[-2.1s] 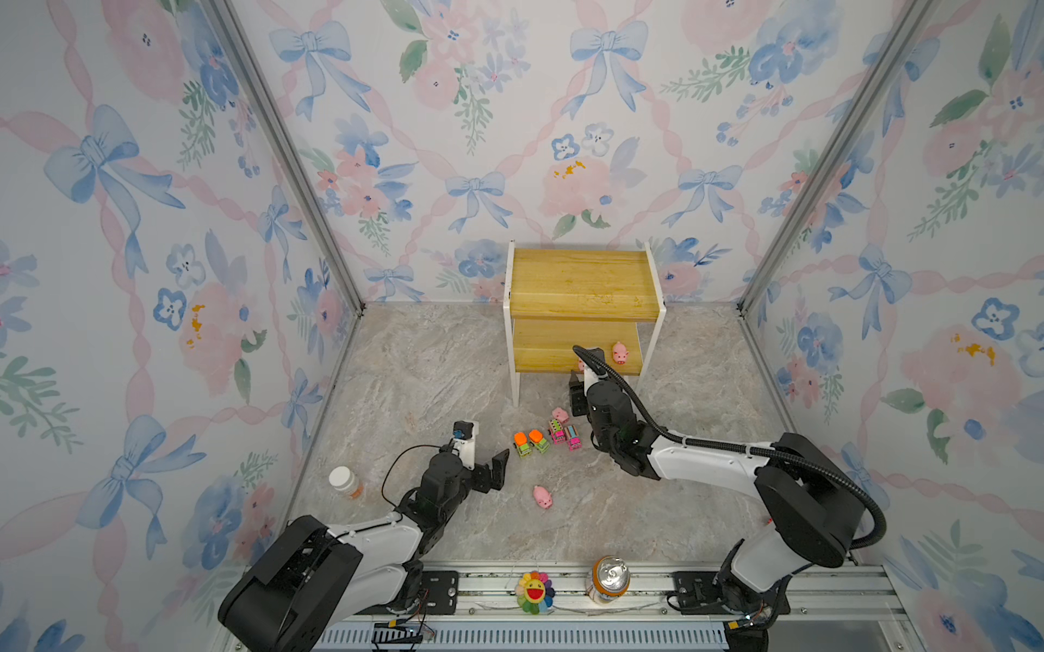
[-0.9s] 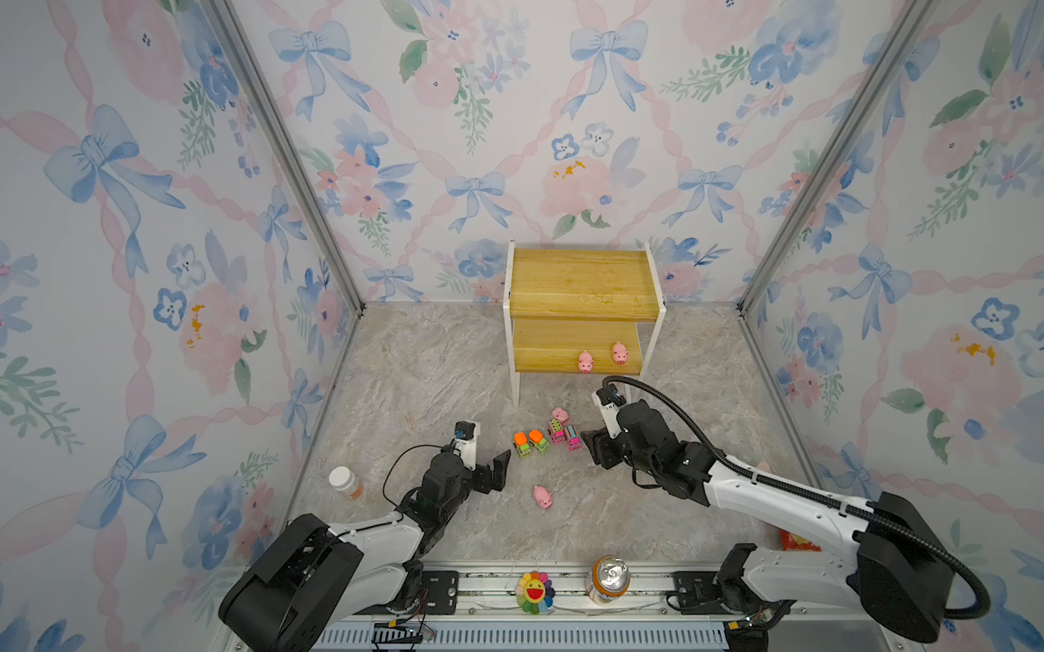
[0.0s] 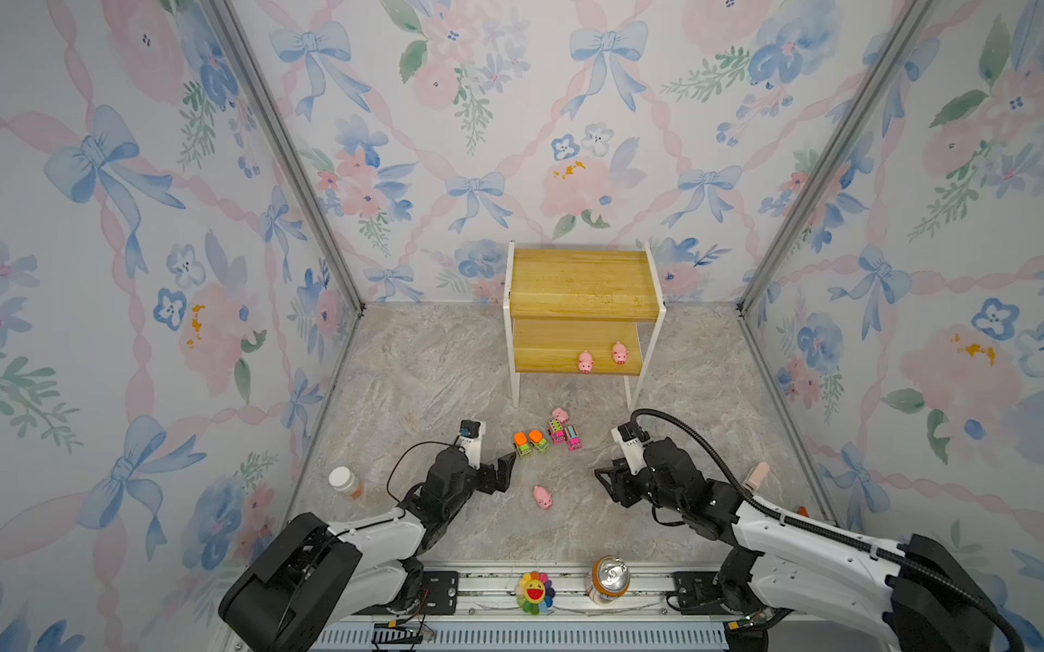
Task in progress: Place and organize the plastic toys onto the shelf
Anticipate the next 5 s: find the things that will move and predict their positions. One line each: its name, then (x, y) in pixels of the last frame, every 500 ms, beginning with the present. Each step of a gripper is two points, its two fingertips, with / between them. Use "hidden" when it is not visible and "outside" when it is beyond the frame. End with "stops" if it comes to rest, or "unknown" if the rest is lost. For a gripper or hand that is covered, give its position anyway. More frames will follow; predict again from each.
pink toy pig: (542, 497) (542, 497) (542, 497) (542, 497) (542, 497) (543, 495) (538, 462) (536, 402) (551, 379) (557, 365) hidden
robot's right gripper: (595, 474)/(612, 465) (552, 494)/(571, 477) (538, 502)/(557, 482) (535, 507)/(550, 490) (537, 505)/(547, 495) (539, 507)/(547, 499) (530, 479)/(538, 471) (534, 402)/(545, 397) (547, 379)/(559, 377) (550, 368)/(563, 366) (548, 368)/(560, 366)

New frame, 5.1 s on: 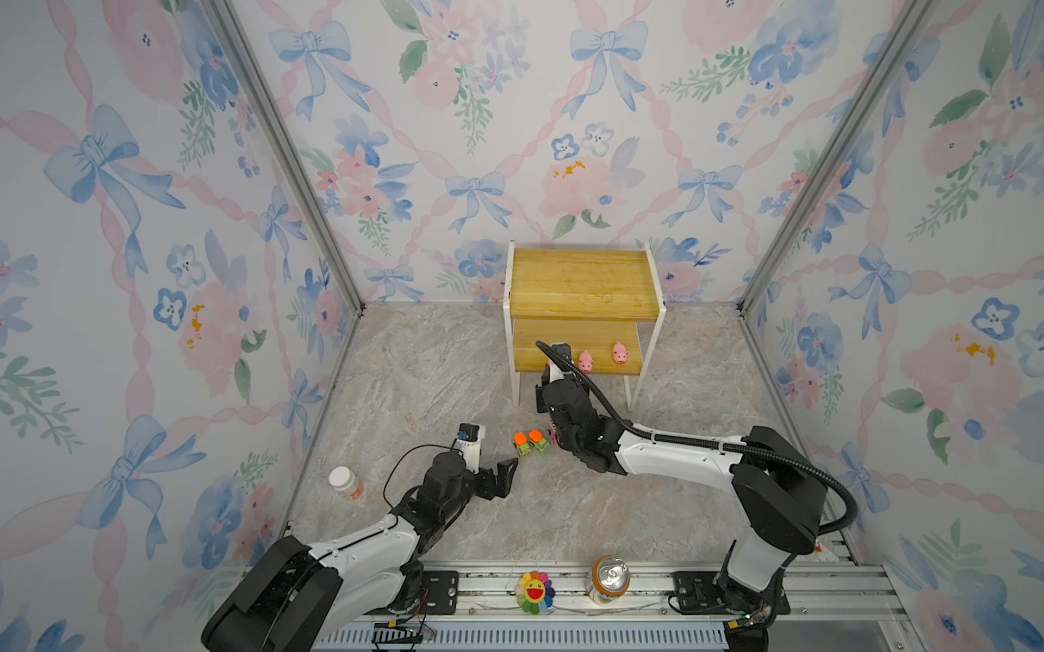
robot's right gripper: (548, 366)/(560, 364) (556, 358)/(568, 357) (558, 358)/(571, 357) (556, 357)/(568, 357) (555, 357)/(567, 357) (557, 356)/(569, 356) (555, 357)/(570, 357) (551, 360)/(569, 359) (547, 366)/(568, 365) (549, 379)/(574, 377) (560, 389)/(588, 385)

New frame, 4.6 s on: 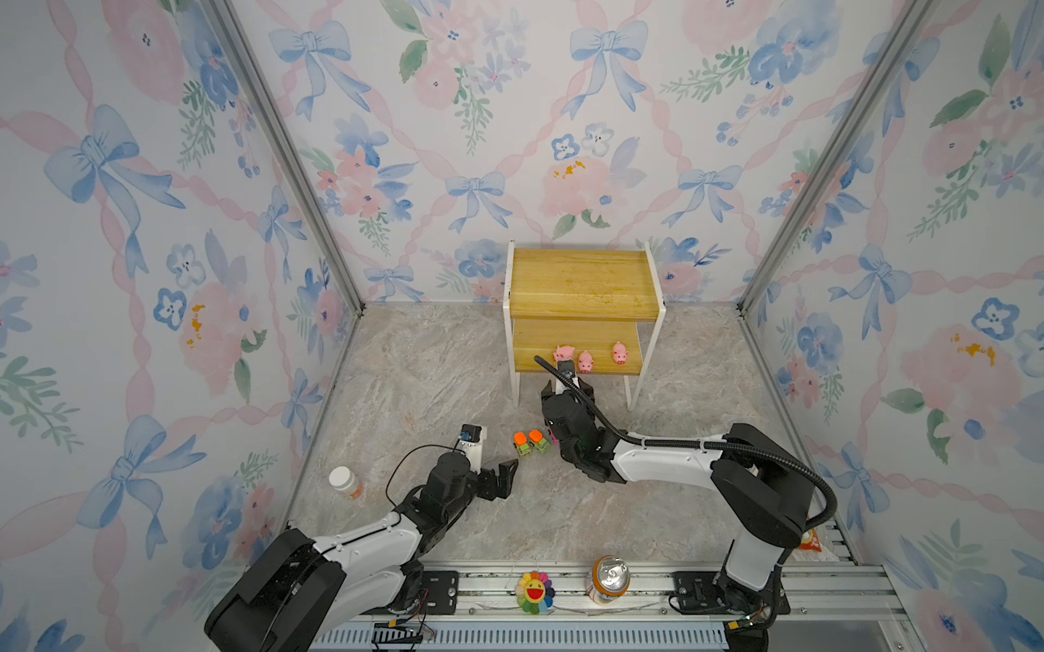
robot's right gripper: (550, 383)/(576, 380) (570, 390)/(596, 385) (596, 396)/(608, 391) (583, 395)/(583, 395) (577, 378)/(577, 378) (581, 368)/(581, 368) (580, 367)/(580, 367) (588, 362)/(588, 362) (593, 361)/(593, 361) (627, 369)/(631, 367) (607, 417)/(622, 412)

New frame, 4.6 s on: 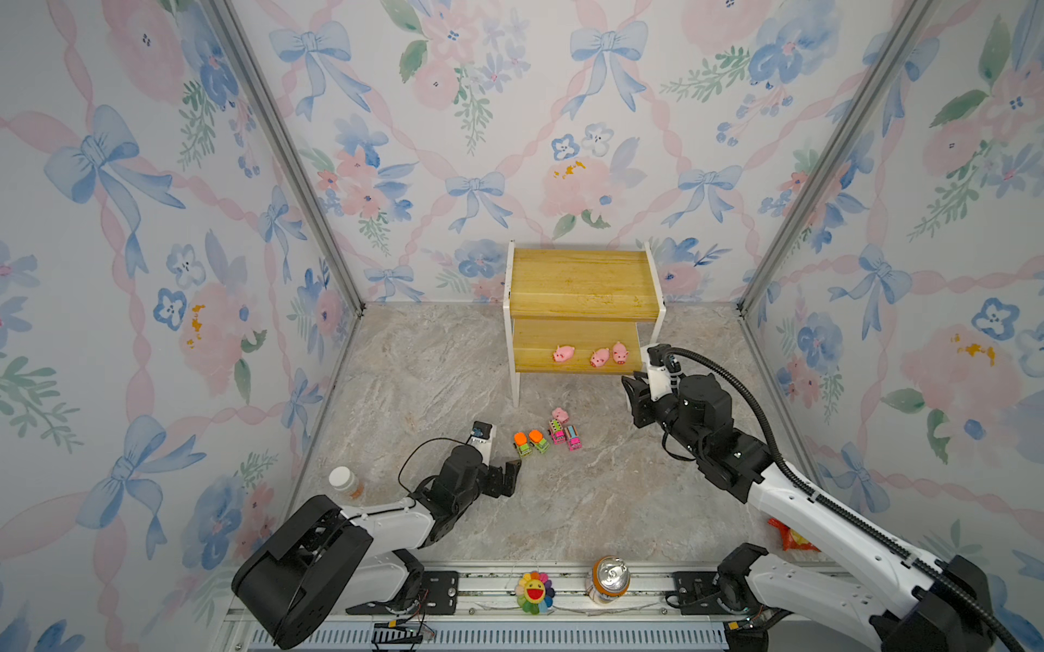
robot's right gripper: (623, 378)/(634, 374) (602, 416)/(614, 412) (561, 391)/(566, 389) (550, 387)/(562, 382) (572, 414)/(583, 410) (590, 418)/(601, 415) (582, 426)/(592, 422) (565, 430)/(573, 425) (554, 438)/(565, 431) (559, 423)/(573, 416) (556, 416)/(568, 410)

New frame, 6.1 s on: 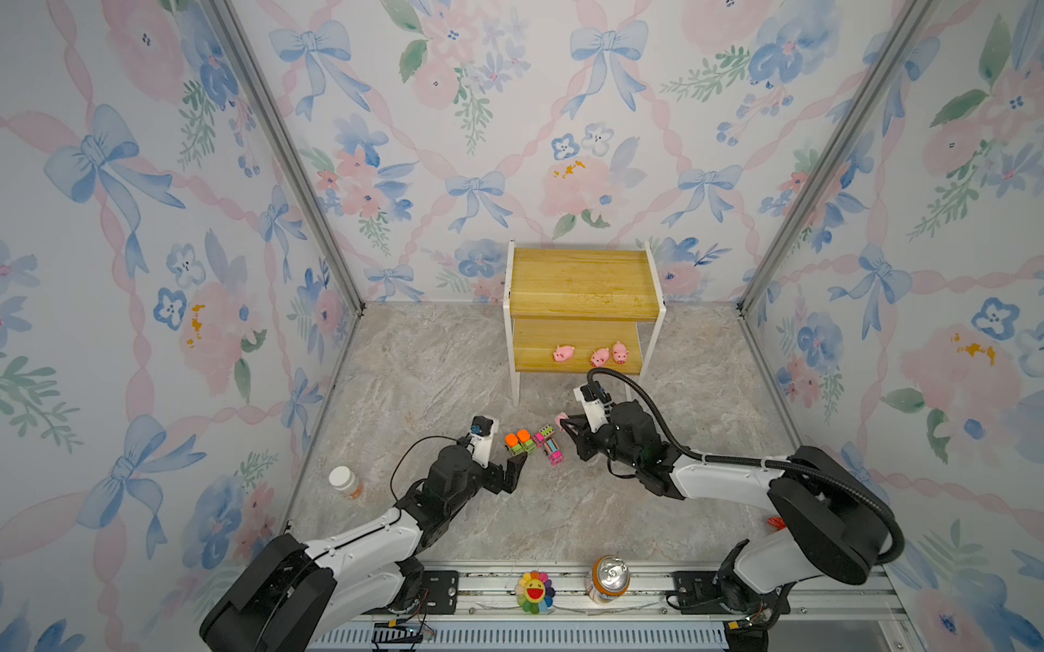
pink toy pig: (563, 419) (566, 414) (569, 445) (559, 458) (559, 455) (564, 453) (531, 455) (498, 457) (481, 463) stops
robot's left gripper: (492, 439)/(525, 454) (521, 432)/(542, 461) (541, 438)/(550, 474) (551, 449)/(556, 476) (559, 461)/(560, 465) (560, 456)/(560, 457) (526, 444)/(526, 444) (488, 451)/(488, 451) (477, 466)/(477, 466) stops
robot's right gripper: (561, 423)/(564, 421) (565, 419)/(568, 415) (571, 449)/(573, 444) (562, 461)/(563, 455) (559, 461)/(561, 455) (569, 466)/(574, 450) (591, 457)/(599, 440) (586, 456)/(594, 440) (589, 456)/(597, 441) stops

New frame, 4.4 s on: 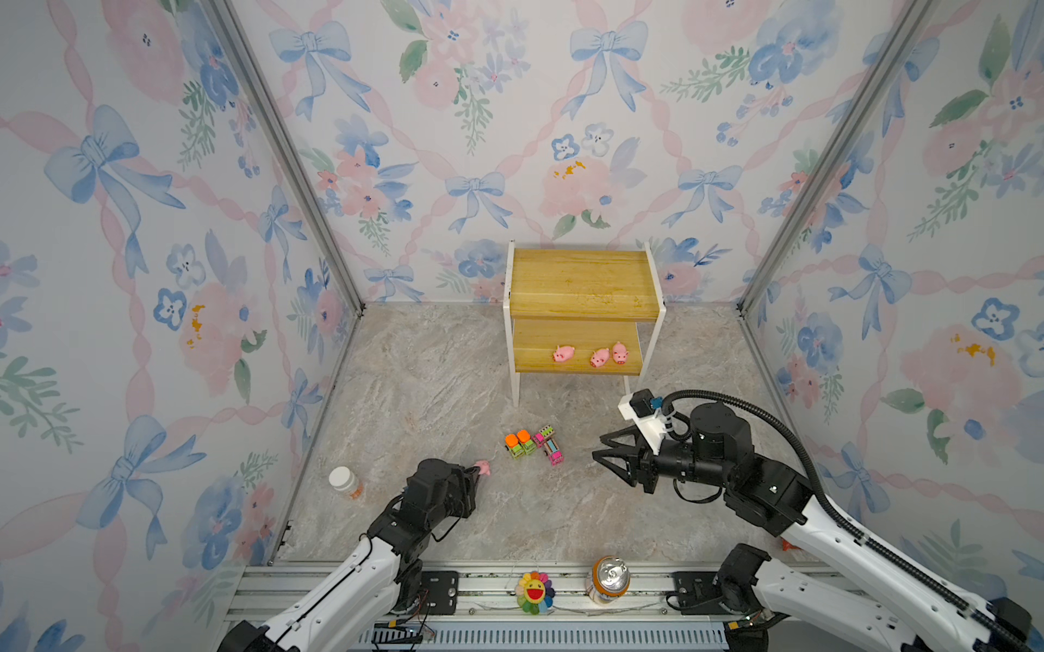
robot's left gripper: (478, 470)/(478, 468) (476, 470)/(475, 462) (474, 481)/(471, 461) (471, 470)/(470, 465) (470, 470)/(469, 466) (468, 477)/(468, 464) (459, 460)/(463, 453) (458, 461)/(458, 461) stops
robot's right gripper: (593, 454)/(601, 439) (596, 451)/(603, 437) (595, 451)/(603, 436) (597, 452)/(605, 438) (594, 454)/(603, 440) (535, 486)/(541, 476) (491, 490)/(491, 490) (482, 480)/(482, 480) (489, 482)/(489, 482) (509, 483)/(509, 483) (510, 484)/(517, 478)

